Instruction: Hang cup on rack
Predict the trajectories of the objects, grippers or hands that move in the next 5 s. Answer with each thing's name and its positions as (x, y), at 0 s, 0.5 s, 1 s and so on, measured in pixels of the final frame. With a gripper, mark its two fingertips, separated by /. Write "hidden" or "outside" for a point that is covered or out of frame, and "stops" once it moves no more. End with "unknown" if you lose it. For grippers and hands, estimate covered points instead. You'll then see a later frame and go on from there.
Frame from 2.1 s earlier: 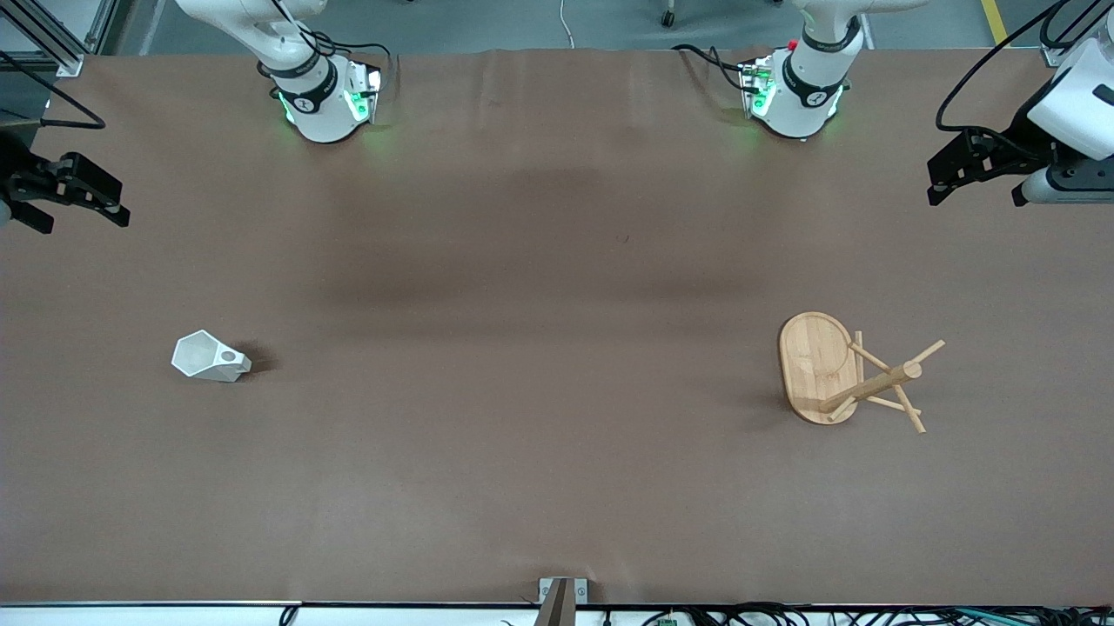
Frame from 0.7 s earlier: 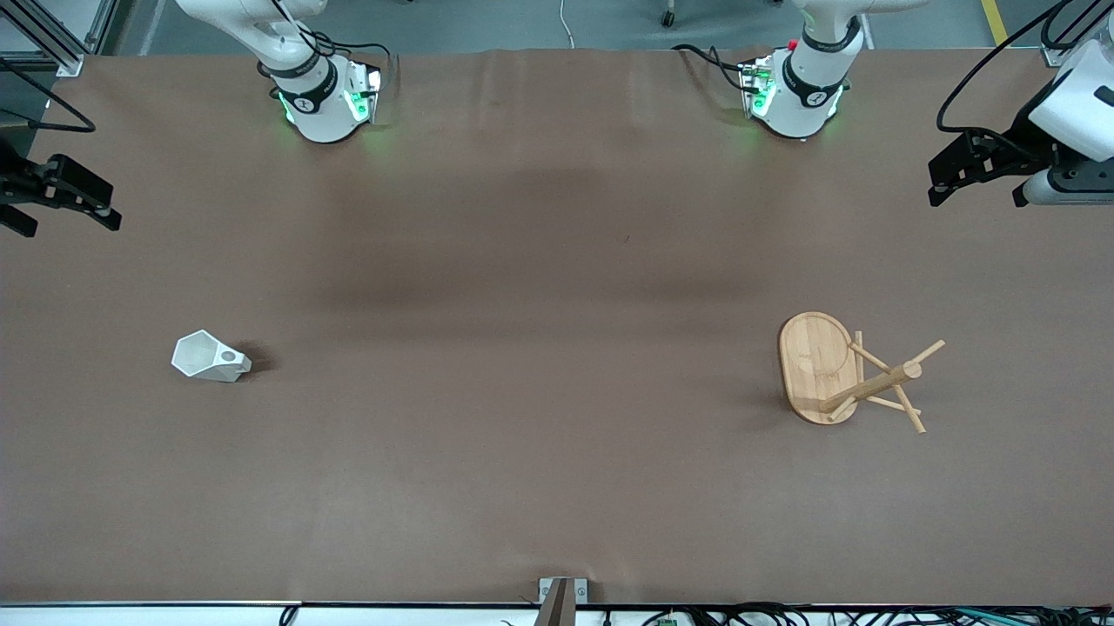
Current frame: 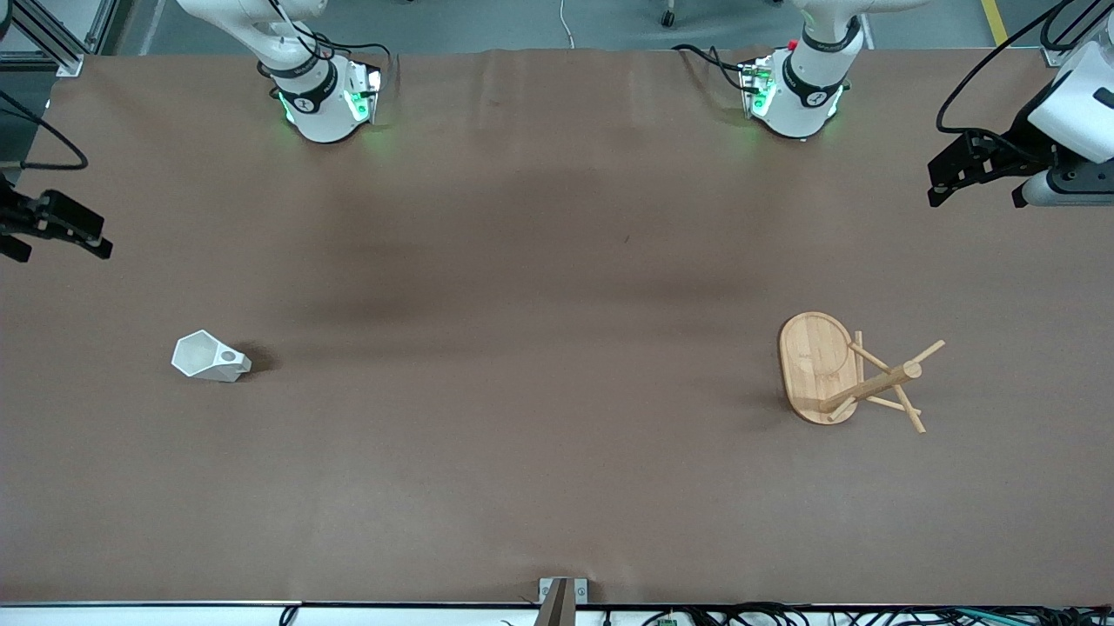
white faceted cup: (211, 356) (211, 356) (211, 356) (211, 356) (211, 356) (211, 353) (212, 348) (281, 332) (375, 306) (416, 289) (450, 273)
robot's left gripper: (935, 201)/(1013, 201) (935, 201)/(1013, 201) (934, 199)/(1012, 199) (934, 199)/(1013, 199) (933, 200)/(1011, 200) (933, 200)/(1011, 200) (932, 200)/(1010, 200) (931, 199)/(1009, 200) (925, 196)/(1003, 198) (824, 183)/(899, 200) (721, 170)/(784, 207)
robot's right gripper: (31, 254)/(105, 252) (39, 307)/(106, 309) (94, 349)/(150, 351) (138, 358)/(186, 361) (172, 359)/(196, 360) (188, 360)/(190, 360) (183, 353)/(186, 353) (257, 340)/(259, 340) (366, 314)/(367, 314) (437, 283)/(438, 282) (468, 271)/(469, 270)

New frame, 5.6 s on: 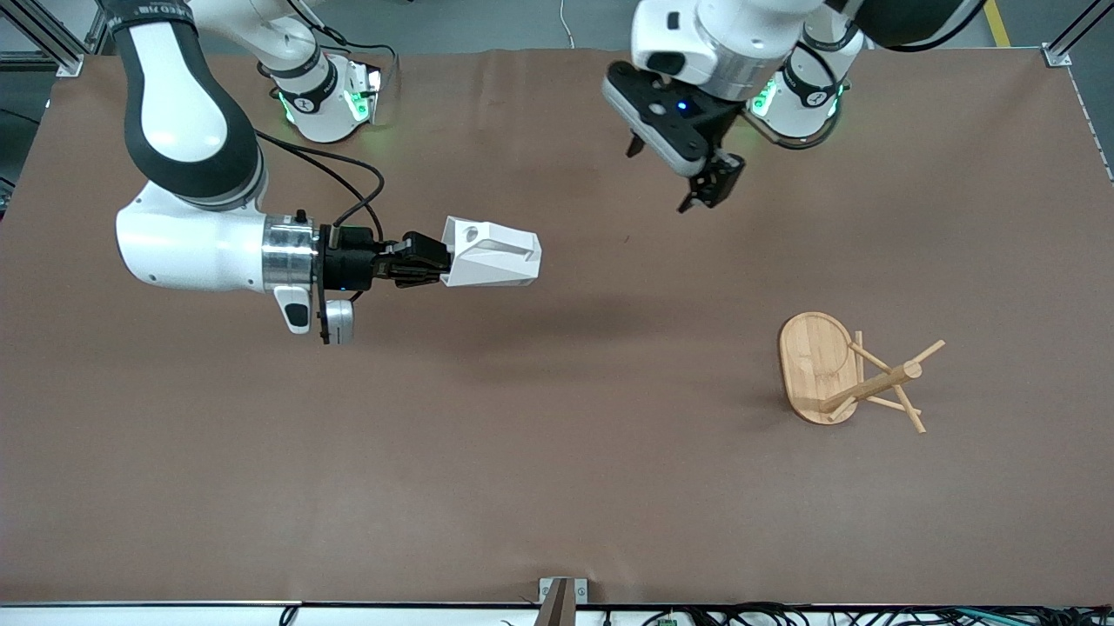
white faceted cup: (489, 254) (489, 235) (483, 227) (498, 212) (513, 200) (528, 189) (529, 188) (539, 197) (588, 231) (642, 266) (694, 290)
robot's left gripper: (633, 157)/(680, 207) (584, 155)/(621, 210) (561, 156)/(594, 212) (550, 156)/(582, 212) (545, 164)/(575, 219) (543, 163)/(572, 218) (543, 168)/(564, 211) (549, 176)/(571, 219) (582, 200)/(613, 240) (639, 232)/(685, 257) (718, 279)/(766, 291)
robot's right gripper: (479, 266)/(479, 265) (480, 248)/(481, 247) (474, 240)/(474, 239) (494, 224)/(495, 222) (513, 209)/(514, 207) (522, 204)/(522, 203) (526, 204)/(526, 203) (528, 199)/(530, 192) (420, 258)/(430, 226) (275, 310)/(304, 290) (125, 318)/(180, 300)

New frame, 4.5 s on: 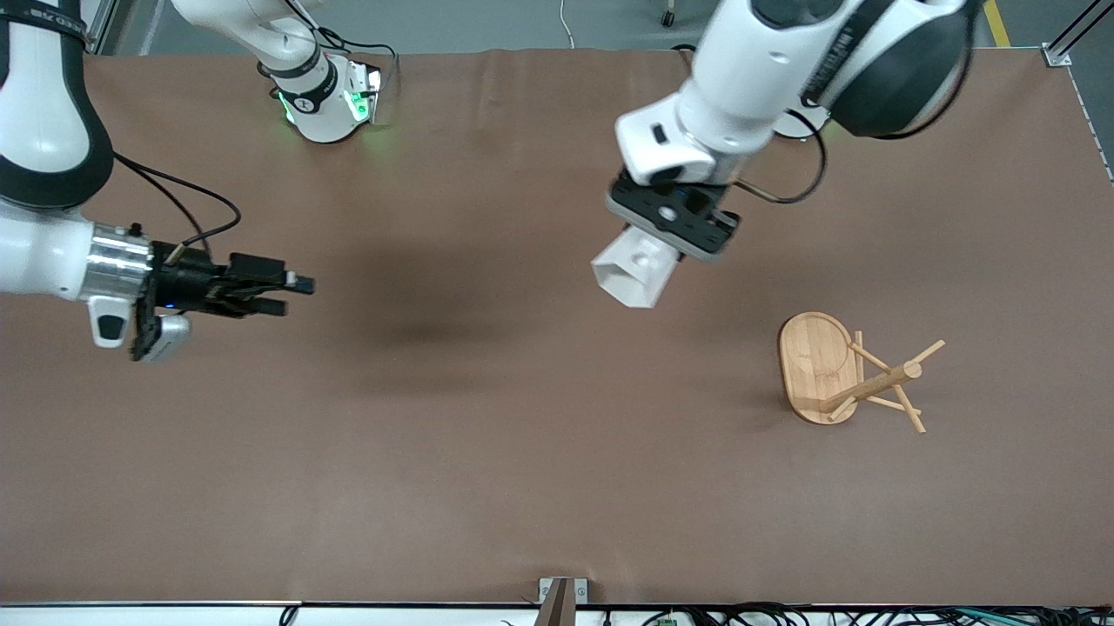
white faceted cup: (639, 264) (690, 289) (742, 313) (787, 334) (797, 336) (802, 340) (807, 343) (815, 343) (822, 345) (828, 348) (834, 351)
robot's left gripper: (634, 229)/(679, 255) (713, 276)/(761, 290) (756, 294)/(804, 302) (769, 302)/(816, 309) (782, 306)/(829, 311) (781, 311)/(826, 315) (786, 309)/(829, 315) (801, 312)/(843, 320) (808, 314)/(850, 322) (812, 317)/(854, 326) (820, 319)/(862, 328)
robot's right gripper: (283, 308)/(310, 288) (137, 318)/(189, 300) outside/(73, 276) (3, 239)/(78, 236) (7, 233)/(81, 231) outside/(74, 232) (10, 227)/(80, 233) (10, 227)/(80, 233) (4, 226)/(75, 231) (10, 221)/(81, 227) (16, 221)/(86, 226)

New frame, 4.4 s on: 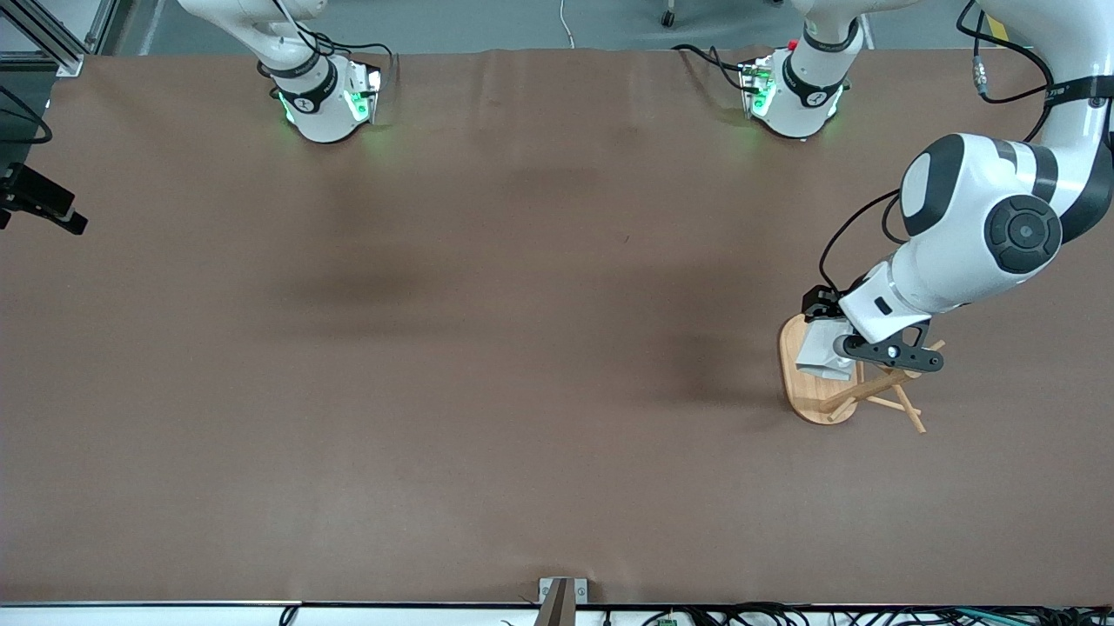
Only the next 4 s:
white faceted cup: (827, 348) (833, 350) (839, 353) (843, 361) (848, 369) (853, 377) stops
robot's left gripper: (812, 316)/(854, 325) (817, 318)/(860, 327) (823, 321)/(865, 331) (830, 327)/(871, 336) (831, 329)/(887, 342) (873, 316)/(936, 327) (923, 258)/(995, 266) (943, 221)/(1021, 228) (933, 218)/(1012, 223)
robot's right gripper: (10, 222)/(80, 228) (13, 221)/(84, 227) (21, 221)/(91, 226) (29, 222)/(99, 226) stops

